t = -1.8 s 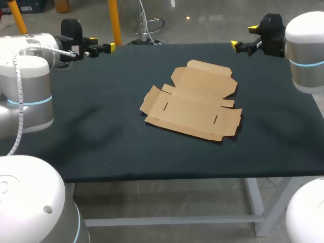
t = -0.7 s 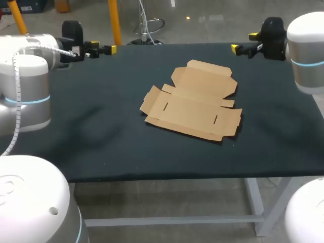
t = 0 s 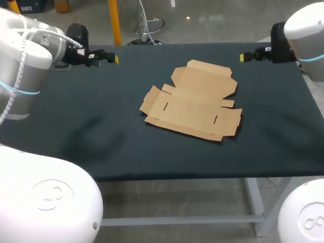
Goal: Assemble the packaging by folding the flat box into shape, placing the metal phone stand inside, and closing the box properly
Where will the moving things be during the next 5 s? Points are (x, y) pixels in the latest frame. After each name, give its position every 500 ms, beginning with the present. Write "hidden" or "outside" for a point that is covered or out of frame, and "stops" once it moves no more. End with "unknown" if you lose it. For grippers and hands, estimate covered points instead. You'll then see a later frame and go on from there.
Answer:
flat brown cardboard box: (194, 102) (194, 102) (194, 102) (194, 102) (194, 102) (194, 102) (194, 102) (193, 102) (186, 100) (171, 101) (160, 105)
robot's left gripper: (105, 62) (105, 68) (111, 65) (122, 73) (132, 84) (138, 87) (144, 94) (147, 98) (141, 97) (124, 102) (113, 113)
robot's right gripper: (254, 58) (262, 68) (260, 70) (261, 81) (261, 87) (258, 98) (259, 104) (260, 105) (259, 105) (258, 105) (255, 106)

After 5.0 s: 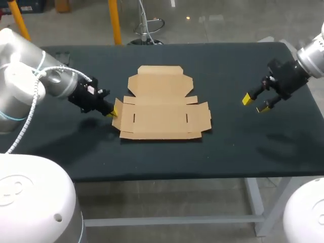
flat brown cardboard box: (160, 105) (160, 106) (160, 106) (160, 108) (158, 112) stops
robot's left gripper: (113, 113) (112, 109) (116, 103) (117, 105) (115, 111) (112, 113) (111, 106) (100, 92) (99, 90) (99, 92) (99, 93)
robot's right gripper: (255, 106) (253, 106) (252, 105) (252, 105) (251, 105) (250, 105) (249, 104) (241, 93) (228, 87) (224, 90) (224, 90)

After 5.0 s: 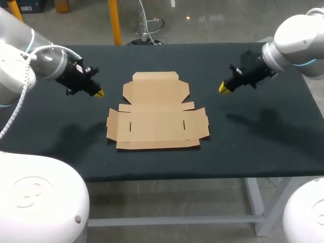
robot's left gripper: (99, 93) (99, 93) (105, 96) (108, 101) (109, 98) (109, 101) (110, 103) (110, 105) stops
robot's right gripper: (224, 90) (224, 90) (222, 92) (215, 96) (212, 97) (208, 100) (203, 103) (200, 105) (198, 105) (197, 105) (195, 104)

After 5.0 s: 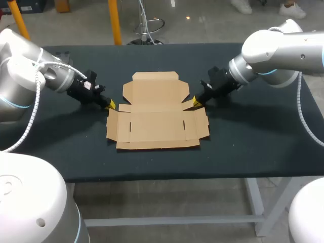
robot's left gripper: (111, 106) (115, 105) (118, 105) (122, 105) (126, 104) (131, 104) (134, 105) (137, 105) (138, 107) (133, 104) (126, 100)
robot's right gripper: (195, 104) (194, 104) (192, 103) (191, 102) (188, 103) (186, 103) (184, 103) (182, 106) (181, 107) (185, 103) (196, 100)

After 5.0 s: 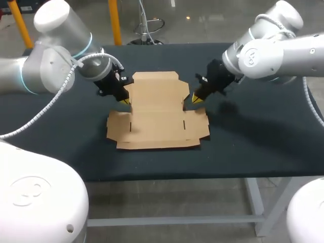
robot's left gripper: (126, 100) (118, 102) (112, 116) (107, 135) (103, 149) (106, 153) (108, 154) (109, 154) (109, 155) (109, 156) (111, 153)
robot's right gripper: (196, 100) (207, 99) (222, 111) (228, 126) (225, 139) (218, 143) (211, 145) (207, 144) (204, 144) (203, 143) (202, 143)

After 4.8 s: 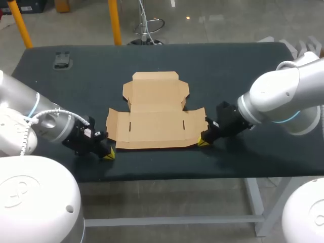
robot's left gripper: (110, 155) (113, 150) (111, 148) (112, 146) (117, 145) (115, 145) (109, 144) (114, 141) (119, 137) (124, 137) (129, 138)
robot's right gripper: (202, 143) (202, 143) (201, 143) (201, 143) (199, 142) (197, 141) (197, 142) (197, 142) (195, 141) (192, 138) (189, 136)

